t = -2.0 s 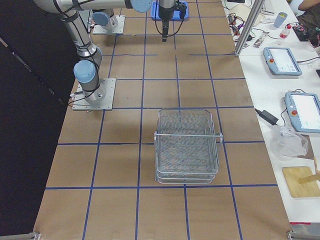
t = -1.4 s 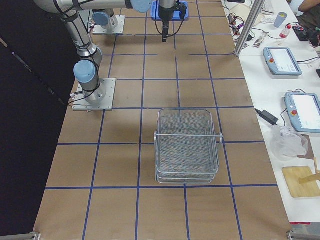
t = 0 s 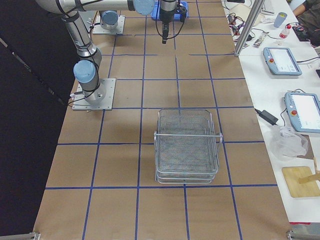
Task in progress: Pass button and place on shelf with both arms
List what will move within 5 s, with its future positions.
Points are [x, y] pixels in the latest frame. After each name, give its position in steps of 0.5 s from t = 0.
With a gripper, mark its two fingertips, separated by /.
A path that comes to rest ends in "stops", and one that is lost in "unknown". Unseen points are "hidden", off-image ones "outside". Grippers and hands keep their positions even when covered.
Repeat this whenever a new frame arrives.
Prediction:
robot's left gripper: [175, 2]/[176, 8] [167, 7]/[168, 12] [166, 8]/[167, 13] [166, 9]/[167, 13] [167, 8]/[167, 10] [170, 7]/[171, 8] [175, 17]/[179, 16] [175, 23]/[179, 21] [174, 28]/[179, 26] [174, 26]/[179, 24] [174, 23]/[180, 21]
robot's right gripper: [165, 33]/[164, 43] [165, 36]/[164, 46] [165, 38]/[164, 48] [166, 38]/[165, 48] [166, 38]/[165, 48] [172, 39]/[171, 50] [179, 39]/[172, 51] [188, 30]/[175, 40] [193, 29]/[179, 36] [190, 30]/[175, 34] [183, 28]/[168, 31]

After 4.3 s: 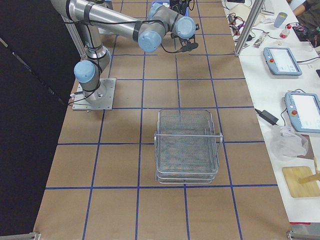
robot's left gripper: [174, 27]/[179, 25] [174, 24]/[180, 22] [175, 22]/[180, 20] [175, 22]/[180, 19] [175, 21]/[180, 19] [175, 21]/[181, 19] [175, 22]/[181, 19] [175, 21]/[181, 19] [175, 21]/[181, 18] stops
robot's right gripper: [192, 30]/[177, 35] [185, 29]/[170, 32] [182, 24]/[167, 27] [182, 23]/[167, 27] [187, 23]/[171, 27] [186, 25]/[171, 28] [184, 25]/[169, 27] [183, 25]/[168, 28] [184, 24]/[169, 26] stops

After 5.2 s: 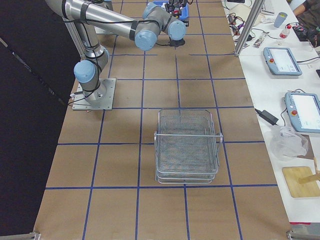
robot's left gripper: [174, 19]/[180, 16] [174, 18]/[180, 16] [173, 17]/[179, 15] [173, 17]/[178, 14] [172, 17]/[178, 14] [172, 17]/[178, 14] [172, 17]/[178, 14] [172, 17]/[178, 14] [170, 16]/[176, 14] [167, 17]/[172, 15] [165, 17]/[175, 12]
robot's right gripper: [182, 23]/[167, 24] [181, 21]/[166, 23] [181, 21]/[166, 22] [180, 19]/[165, 21] [180, 18]/[164, 20] [178, 19]/[164, 21] [177, 18]/[163, 19] [177, 18]/[163, 19] [176, 17]/[164, 19] [172, 18]/[168, 18] [171, 18]/[169, 18]

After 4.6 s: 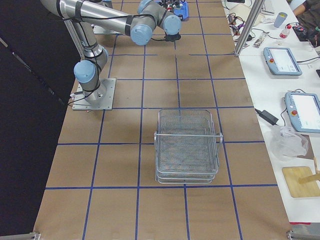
red push button: [170, 9] hidden hidden hidden hidden [180, 61] [183, 92] [188, 109] [190, 115] [188, 116] [187, 116]
robot's left gripper: [167, 17]/[172, 15] [165, 17]/[176, 11] [165, 14]/[178, 8] [174, 6]/outside [184, 8]/[196, 0] [184, 15]/[195, 11] [170, 12]/[175, 16] [168, 4]/[166, 10] outside/[164, 2] outside outside
robot's right gripper: [172, 18]/[168, 18] [170, 18]/[170, 18] [171, 18]/[170, 18] [174, 24]/[174, 24] [179, 39]/[178, 40] [181, 66]/[180, 66] [183, 97]/[183, 98] [188, 113]/[188, 114] [189, 119]/[189, 120] [189, 118]/[188, 123] [186, 112]/[183, 126]

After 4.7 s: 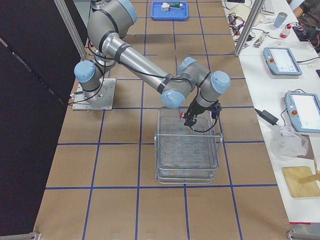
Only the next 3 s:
robot's right gripper: [187, 115]/[185, 125] [184, 112]/[183, 126] [187, 101]/[187, 115] [191, 67]/[192, 78] [175, 45]/[176, 56] [165, 34]/[165, 44] [164, 34]/[165, 44]

